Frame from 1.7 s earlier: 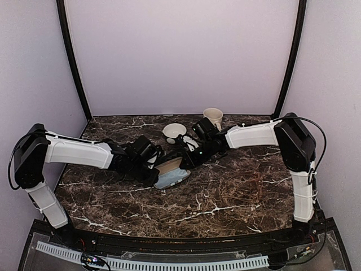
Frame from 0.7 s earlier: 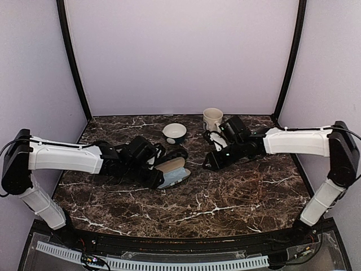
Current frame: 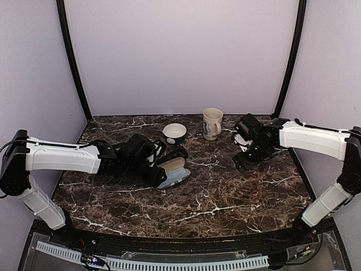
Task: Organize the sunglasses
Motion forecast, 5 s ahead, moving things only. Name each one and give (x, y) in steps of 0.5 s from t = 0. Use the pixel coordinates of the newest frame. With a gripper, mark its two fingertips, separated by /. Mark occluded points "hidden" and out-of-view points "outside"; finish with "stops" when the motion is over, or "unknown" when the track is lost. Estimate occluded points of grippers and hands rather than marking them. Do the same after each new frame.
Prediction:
pink translucent sunglasses: (247, 187) (247, 187) (247, 187) (244, 189) (239, 189) (238, 189) (237, 189) (235, 186) (232, 183) (218, 172) (208, 168)
robot's left gripper: (154, 173)/(166, 178) (155, 173)/(166, 179) (156, 175)/(167, 180) (156, 174)/(168, 180) (157, 170)/(172, 177) (158, 170)/(173, 177) (159, 171)/(174, 177) (160, 172)/(175, 179) (161, 175)/(176, 181) (175, 170)/(189, 179) (185, 157)/(197, 166)
robot's right gripper: (238, 168)/(254, 158) (237, 175)/(250, 162) (238, 179)/(249, 166) (242, 176)/(247, 170) (241, 170)/(242, 169) (241, 173)/(246, 169) (241, 171)/(247, 166) (237, 171)/(240, 169) (237, 168)/(238, 167) (227, 156)/(227, 155) (215, 153)/(215, 153)

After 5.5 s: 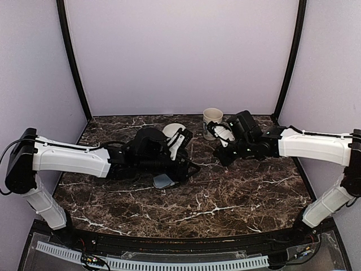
robot's left gripper: (189, 162)/(199, 169) (196, 167)/(205, 175) (192, 164)/(205, 176) (191, 161)/(204, 177) (197, 169)/(208, 185) (200, 178)/(208, 194) (201, 179)/(208, 196) (198, 177)/(205, 196) (191, 170)/(202, 193) (171, 167)/(187, 172) (179, 175)/(194, 173)
robot's right gripper: (214, 154)/(214, 154) (213, 153)/(213, 153) (213, 155)/(213, 154) (212, 156)/(212, 155) (212, 156)/(212, 156) (212, 157)/(213, 156) (210, 159)/(211, 158) (209, 162)/(209, 161) (209, 162)/(210, 162) (211, 158)/(211, 158) (211, 152)/(212, 152)

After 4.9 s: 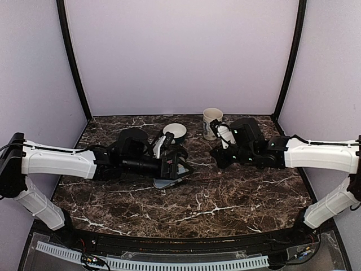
pink translucent sunglasses: (202, 172) (204, 171) (205, 171) (205, 171) (205, 172) (206, 172) (205, 174) (204, 176) (203, 178) (201, 180) (198, 180)
robot's left gripper: (178, 171)/(193, 171) (185, 176)/(197, 173) (187, 176)/(197, 173) (188, 177)/(196, 174) (188, 178)/(196, 175) (189, 179)/(195, 177) (188, 179)/(195, 177) (187, 180)/(194, 178) (186, 181)/(193, 180) (185, 180)/(193, 180) (184, 181)/(191, 181)
robot's right gripper: (211, 153)/(212, 152) (212, 151)/(213, 151) (213, 151)/(214, 150) (213, 151)/(214, 150) (213, 151)/(214, 150) (213, 151)/(214, 150) (209, 153)/(215, 150) (205, 155)/(216, 150) (199, 162)/(209, 156) (192, 177)/(200, 170) (194, 182)/(202, 173)

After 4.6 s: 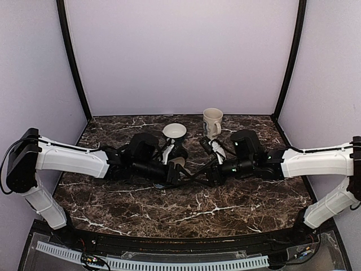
pink translucent sunglasses: (200, 180) (197, 180) (194, 179) (191, 179) (190, 179) (190, 181) (190, 182) (192, 183) (195, 181) (195, 178) (197, 179)
robot's left gripper: (185, 180)/(192, 180) (181, 181)/(188, 180) (171, 180)/(176, 177) (171, 181)/(175, 177) (172, 184)/(176, 180) (172, 186)/(177, 181) (172, 186)/(177, 181) (168, 187)/(176, 181) (150, 157)/(164, 159) (147, 165)/(161, 169) (156, 164)/(164, 167)
robot's right gripper: (192, 179)/(199, 172) (196, 182)/(205, 172) (199, 185)/(209, 171) (187, 183)/(195, 168) (188, 185)/(192, 174) (189, 187)/(192, 178) (190, 187)/(192, 180) (196, 191)/(198, 185) (200, 185)/(202, 179) (199, 183)/(201, 178) (201, 185)/(204, 180)

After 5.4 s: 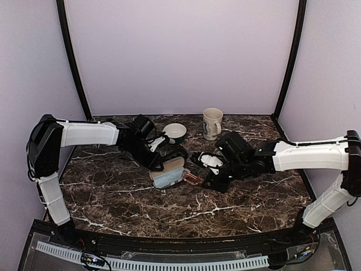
pink translucent sunglasses: (199, 181) (199, 181) (201, 179) (206, 183) (206, 188) (195, 184) (185, 185) (183, 184) (182, 183) (180, 188) (180, 192)
open glasses case with tan lining: (170, 173) (171, 174) (176, 181) (181, 187) stops
light blue cleaning cloth: (171, 178) (172, 178) (178, 186) (182, 192) stops
robot's left gripper: (158, 167)/(163, 170) (161, 169)/(164, 171) (167, 175)/(169, 178) (175, 182)/(177, 187) (172, 174)/(176, 186) (154, 167)/(163, 180) (141, 162)/(155, 173) (141, 159)/(155, 169) (144, 162)/(157, 172) stops
robot's right gripper: (203, 186)/(205, 181) (203, 186)/(205, 181) (205, 184)/(207, 180) (211, 187)/(214, 183) (211, 194)/(213, 190) (199, 186)/(202, 181) (189, 185)/(191, 179) (188, 184)/(188, 180) (188, 179)/(188, 176) (186, 187)/(186, 184) (186, 188)/(185, 185)

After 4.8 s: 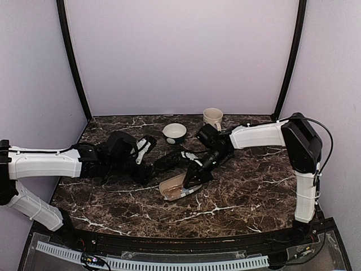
pink translucent sunglasses: (179, 191) (181, 193) (182, 196) (183, 198) (183, 198) (183, 198) (184, 197) (184, 198) (185, 198) (186, 195) (187, 194)
light blue cleaning cloth: (182, 192) (183, 193) (183, 194) (184, 194) (184, 194) (184, 194) (185, 197) (185, 198) stops
robot's left gripper: (145, 164)/(158, 173) (146, 165)/(159, 175) (154, 171)/(165, 181) (162, 179)/(172, 187) (167, 182)/(174, 187) (171, 183)/(175, 186) (175, 183)/(177, 186) stops
robot's right gripper: (185, 188)/(185, 185) (186, 190)/(185, 188) (188, 193)/(187, 190) (189, 196)/(188, 193) (189, 195)/(188, 193) (189, 195)/(189, 193) (189, 194)/(188, 192) (191, 196)/(189, 191) (190, 196)/(189, 191) (190, 192)/(190, 186) (196, 190)/(198, 183)

